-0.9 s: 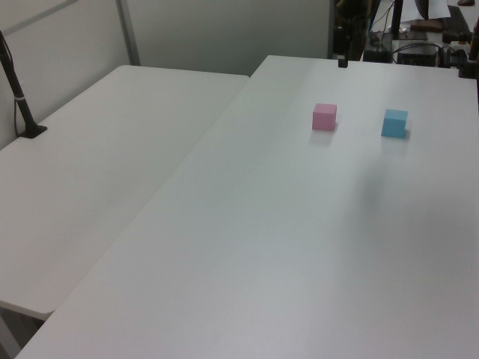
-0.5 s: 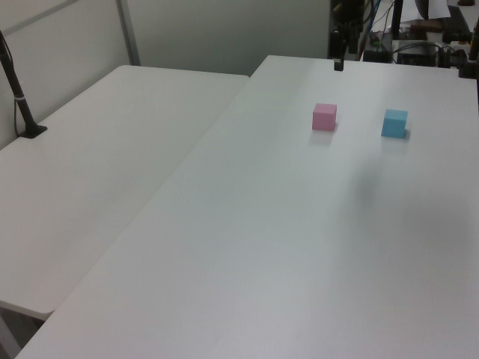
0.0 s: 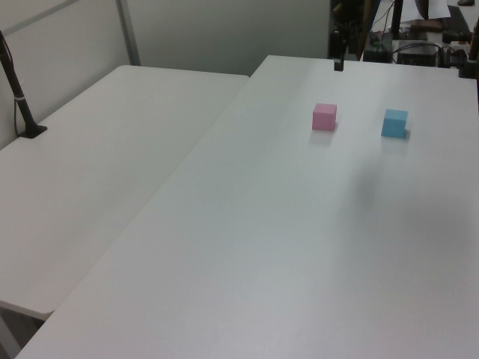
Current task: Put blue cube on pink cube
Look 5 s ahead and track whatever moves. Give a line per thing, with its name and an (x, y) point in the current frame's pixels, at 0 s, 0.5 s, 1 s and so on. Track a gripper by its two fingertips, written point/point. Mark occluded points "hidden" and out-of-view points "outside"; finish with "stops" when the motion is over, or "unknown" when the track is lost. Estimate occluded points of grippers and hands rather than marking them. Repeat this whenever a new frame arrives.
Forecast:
blue cube: (394, 123) (394, 123) (394, 123) (394, 123) (394, 123) (394, 123) (394, 123) (394, 123) (395, 122) (395, 116) (390, 95)
gripper: (352, 55)/(339, 71) (352, 55)/(339, 71) (353, 55)/(339, 71) (353, 62)/(341, 78) (368, 57)/(358, 72) (392, 57)/(383, 71) (400, 78)/(392, 94) (407, 96)/(402, 112) (401, 112)/(397, 128) (401, 116)/(398, 127) (396, 88)/(393, 98)

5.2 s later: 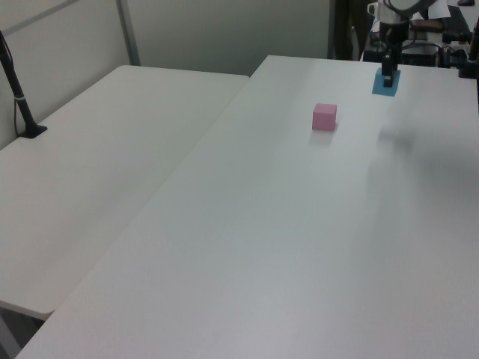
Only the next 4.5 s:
blue cube: (386, 82) (372, 74) (337, 78) (324, 91) (324, 97) stops
gripper: (393, 79)/(388, 87) (378, 70)/(374, 78) (339, 75)/(334, 84) (329, 89)/(325, 98) (331, 93)/(326, 103) (332, 88)/(326, 103) (336, 58)/(325, 72) (372, 27)/(361, 39) (404, 30)/(397, 43) (378, 51)/(370, 63)

